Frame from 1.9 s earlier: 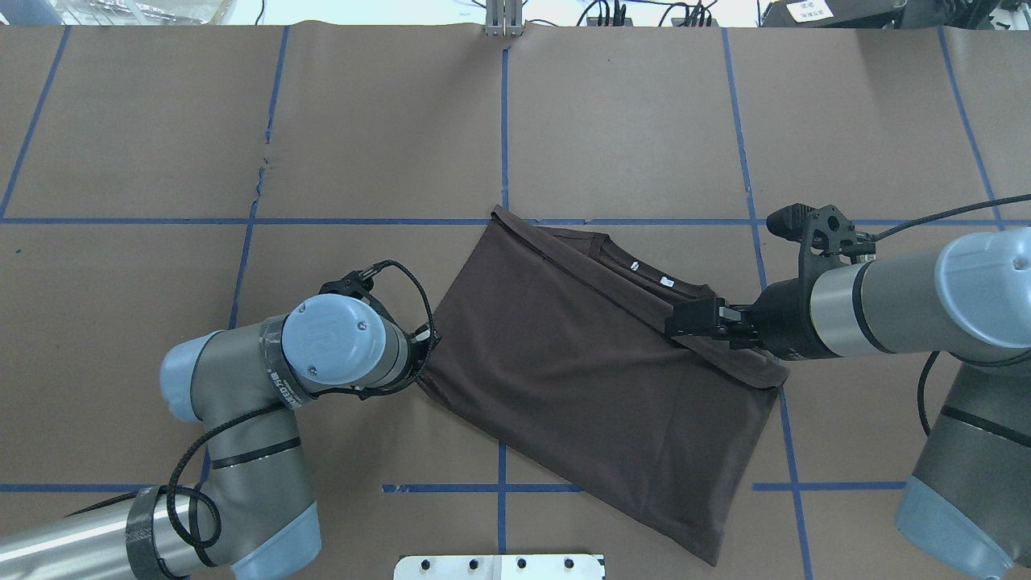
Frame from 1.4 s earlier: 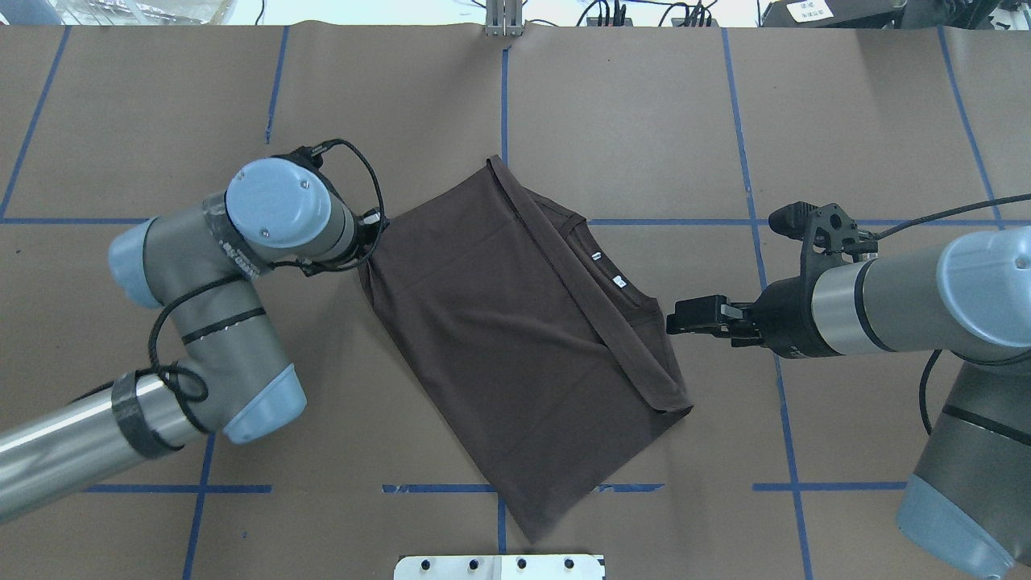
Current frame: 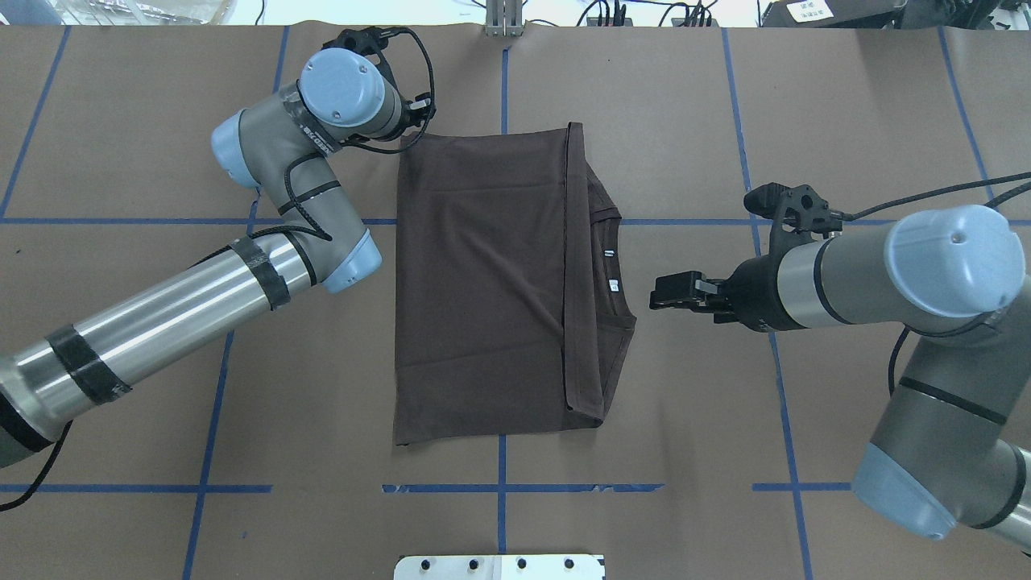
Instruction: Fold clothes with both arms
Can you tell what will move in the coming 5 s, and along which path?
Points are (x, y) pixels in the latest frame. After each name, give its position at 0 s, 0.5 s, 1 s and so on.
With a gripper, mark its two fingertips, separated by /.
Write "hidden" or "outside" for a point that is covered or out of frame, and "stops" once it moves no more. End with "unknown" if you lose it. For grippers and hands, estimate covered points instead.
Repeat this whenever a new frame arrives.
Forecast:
robot's left gripper: (388, 132)/(416, 123) (347, 127)/(403, 113) (322, 142)/(384, 128) stops
robot's right gripper: (654, 301)/(713, 314) (607, 297)/(671, 302) (555, 344)/(617, 340) (549, 370)/(610, 363) (561, 371)/(621, 361) (568, 369)/(628, 359) (561, 366)/(620, 355) (562, 364)/(621, 352) (572, 354)/(630, 343) (599, 339)/(658, 328) (657, 338)/(716, 323)

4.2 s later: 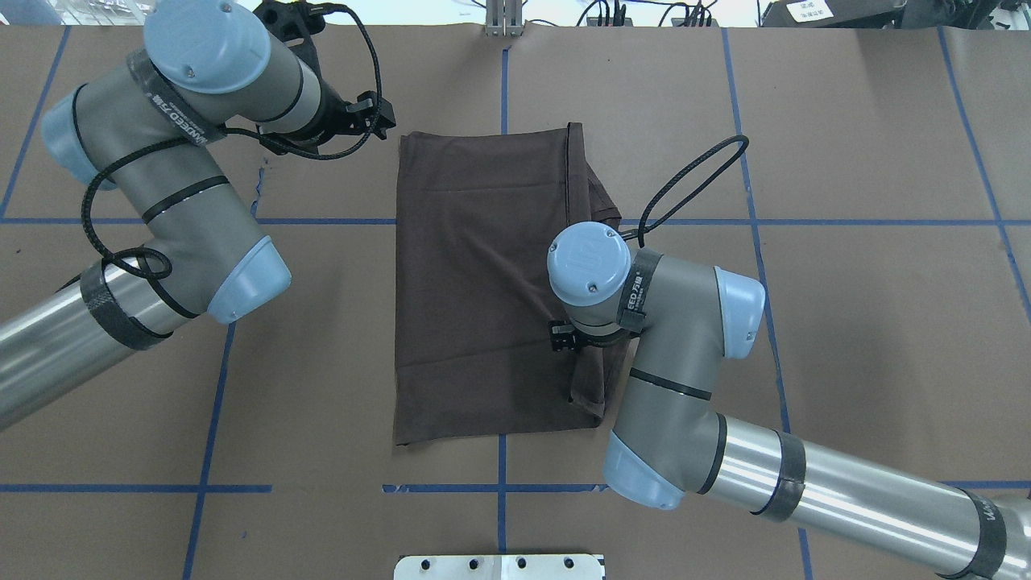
robot's left gripper: (319, 148)/(381, 133) (323, 148)/(385, 132) (324, 147)/(386, 132) (330, 161)/(392, 145) (360, 279)/(417, 245) (395, 404)/(443, 361) (389, 449)/(437, 406) (390, 447)/(432, 408) (394, 438)/(425, 410) (405, 430)/(418, 418) (413, 428)/(414, 428)
robot's right gripper: (580, 347)/(639, 337) (621, 337)/(680, 324) (654, 328)/(714, 313) (607, 287)/(669, 274) (585, 290)/(650, 286) (584, 298)/(652, 304) stops

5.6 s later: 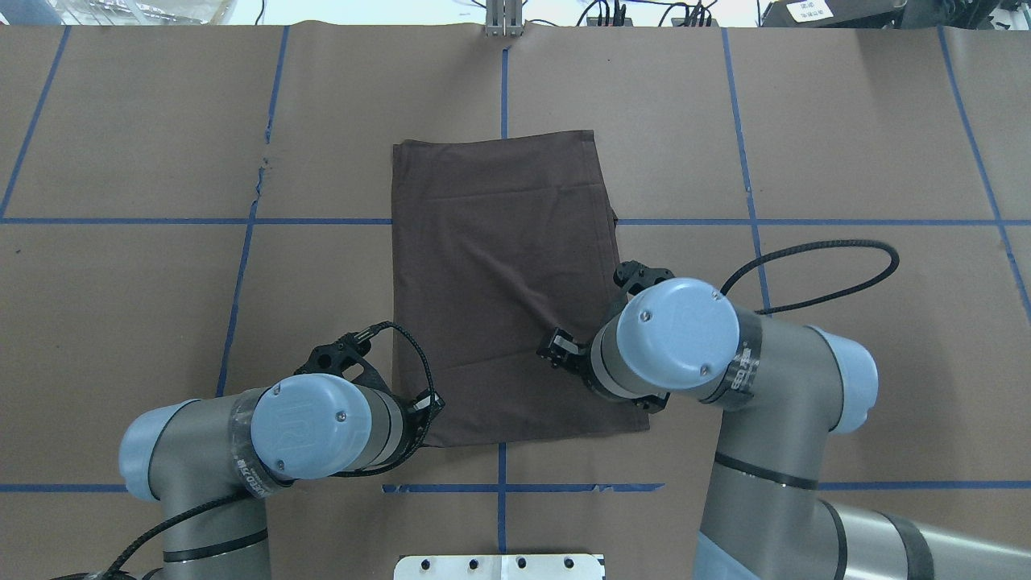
robot's right gripper: (561, 363)/(621, 393) (570, 385)/(627, 418) (582, 389)/(637, 420) (588, 391)/(642, 422) (592, 395)/(631, 418) (597, 400)/(612, 408) (594, 395)/(594, 395) (581, 383)/(611, 400) (572, 400)/(627, 431) (572, 415)/(627, 444) (571, 416)/(624, 445)

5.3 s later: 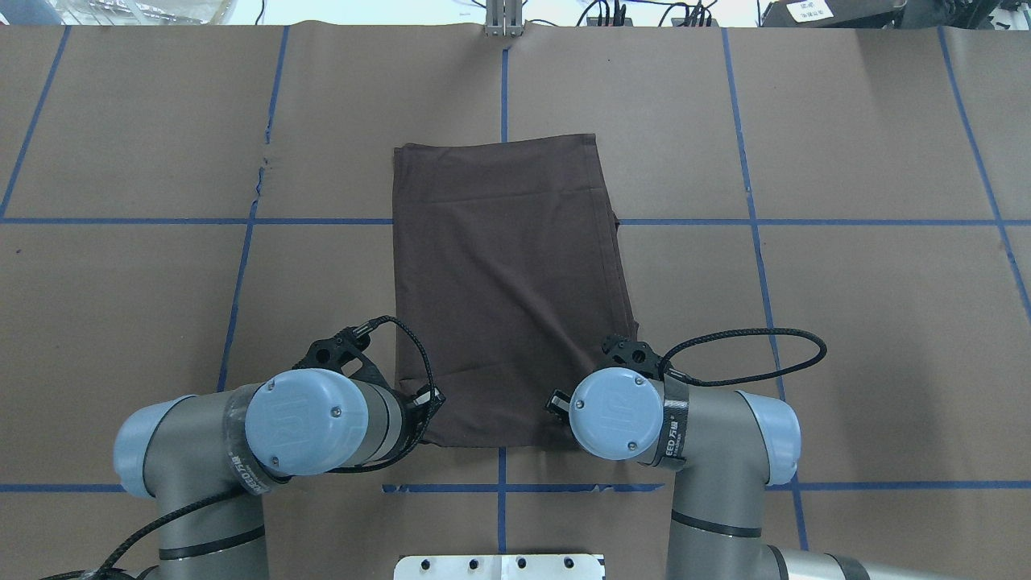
dark brown T-shirt: (512, 296) (513, 296) (514, 295) (512, 300) (508, 322) (503, 343) (499, 313) (498, 282) stops
robot's left gripper: (417, 425)/(417, 424) (417, 425)/(418, 424) (417, 425)/(417, 424) (415, 432)/(415, 432) (408, 502)/(409, 501) (401, 493)/(402, 492) (386, 380)/(387, 380) (382, 259)/(387, 256) (310, 180)/(362, 159) (247, 158)/(306, 145) (30, 107)/(98, 118)
robot's right gripper: (571, 416)/(623, 445) (581, 417)/(600, 428) (578, 409)/(581, 411) (572, 410)/(575, 412) (581, 462)/(584, 464) (575, 437)/(579, 439) (560, 321)/(563, 323) (533, 220)/(538, 223) (557, 154)/(597, 168) (642, 118)/(699, 126) (856, 125)/(915, 119)

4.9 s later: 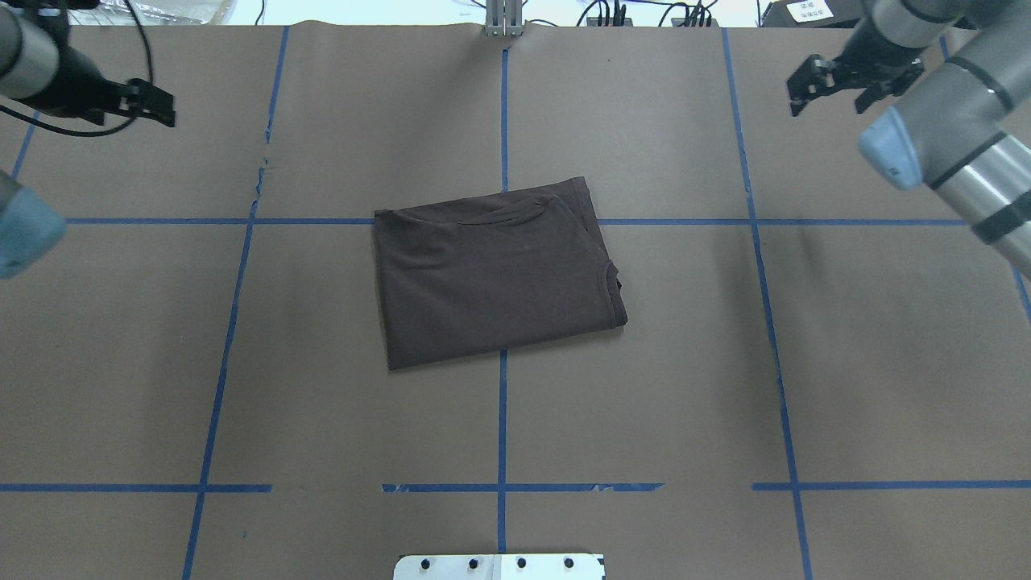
robot's left gripper: (96, 118)/(162, 121) outside outside outside outside outside outside outside outside stops
robot's right gripper: (802, 114)/(862, 110) (1029, 184)/outside outside outside outside outside outside outside outside outside outside

